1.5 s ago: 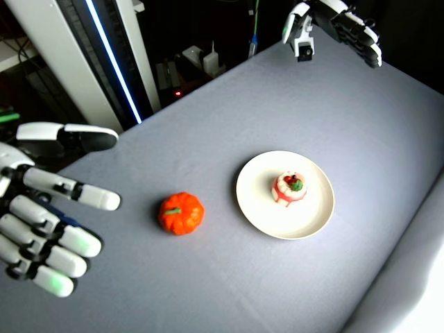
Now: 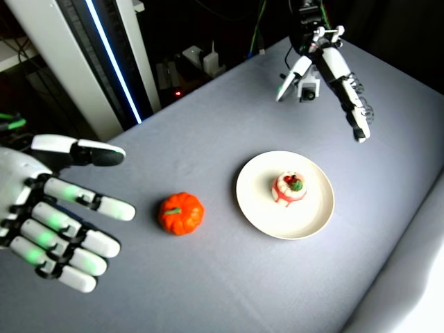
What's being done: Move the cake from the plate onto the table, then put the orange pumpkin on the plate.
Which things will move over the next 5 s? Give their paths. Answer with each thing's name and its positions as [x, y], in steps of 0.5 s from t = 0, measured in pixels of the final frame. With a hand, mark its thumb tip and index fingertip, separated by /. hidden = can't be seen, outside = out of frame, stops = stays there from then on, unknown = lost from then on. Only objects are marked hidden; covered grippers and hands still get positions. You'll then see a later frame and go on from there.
small red and white cake: [289, 189] [289, 189] [289, 189] [289, 189] [289, 189] [289, 189] [289, 189] [290, 189] [293, 184] [293, 174] [302, 154]
left robot hand: [124, 156]/[134, 213] [127, 158]/[142, 211] [130, 161]/[148, 210] [132, 164]/[156, 207] [134, 163]/[160, 203] [137, 162]/[165, 199] [138, 162]/[168, 196] stops
right robot hand: [277, 101]/[361, 141] [284, 128]/[345, 168] [292, 129]/[343, 169] [300, 140]/[335, 185] [289, 151]/[322, 197] [277, 161]/[309, 209] [270, 171]/[301, 217] [273, 177]/[300, 220] [275, 180]/[301, 215] [281, 176]/[301, 202] [297, 153]/[307, 183]

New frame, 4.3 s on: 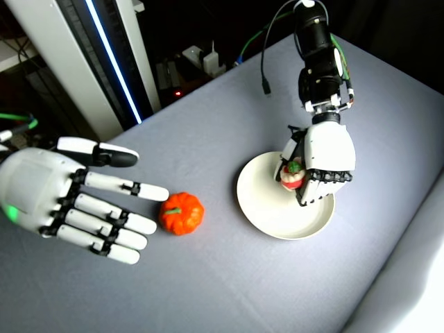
small red and white cake: [293, 176] [295, 166] [316, 125] [314, 110] [311, 102] [306, 94] [304, 108] [293, 126] [287, 136] stops
left robot hand: [137, 159]/[168, 195] [137, 159]/[168, 195] [137, 163]/[167, 198] [135, 162]/[164, 198] [137, 157]/[162, 204] [136, 157]/[162, 204] [138, 153]/[164, 203] [138, 154]/[164, 203] [139, 157]/[168, 203] [142, 159]/[176, 202] [146, 163]/[185, 204]
right robot hand: [277, 180]/[302, 204] [291, 165]/[301, 195] [312, 125]/[323, 155] [311, 110]/[322, 138] [305, 98]/[319, 128] [299, 89]/[315, 117] [287, 101]/[324, 130] [286, 96]/[333, 124] [291, 81]/[351, 104] [300, 57]/[377, 72] [307, 36]/[400, 44]

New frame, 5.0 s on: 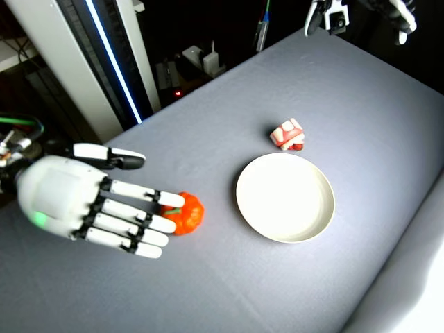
orange pumpkin: [181, 213] [181, 213] [182, 212] [185, 211] [187, 208] [186, 196] [204, 183] [225, 180] hidden hidden hidden
left robot hand: [144, 161]/[184, 202] [158, 181]/[199, 224] [170, 191]/[209, 234] [178, 188]/[210, 229] [183, 183]/[212, 222] [180, 173]/[213, 207] [196, 162]/[236, 187] [216, 161]/[262, 178] [241, 167]/[281, 179] [253, 175]/[288, 188] [260, 186]/[292, 201]
right robot hand: [307, 35]/[401, 44] [304, 40]/[395, 50] [301, 43]/[391, 54] [300, 45]/[388, 57] [300, 46]/[384, 60] [300, 49]/[378, 64] [298, 51]/[372, 67] [292, 58]/[369, 77] [285, 73]/[364, 95] [284, 77]/[364, 98] [282, 80]/[362, 101]

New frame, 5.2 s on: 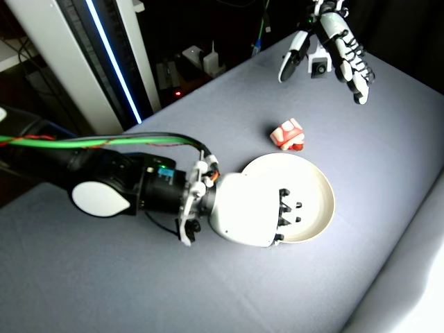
left robot hand: [262, 191]/[293, 207] [267, 188]/[298, 204] [273, 185]/[303, 200] [278, 185]/[311, 200] [278, 183]/[316, 196] [275, 182]/[304, 196] [274, 179]/[306, 193] [271, 170]/[319, 182] [246, 169]/[300, 185] [205, 174]/[259, 197] [164, 178]/[219, 209]
right robot hand: [280, 82]/[361, 103] [276, 83]/[358, 107] [273, 83]/[356, 111] [267, 90]/[350, 115] [269, 91]/[350, 114] [290, 78]/[378, 94] [304, 71]/[387, 84] [303, 70]/[383, 85] [303, 67]/[381, 80] [303, 62]/[379, 71] [303, 57]/[377, 62]

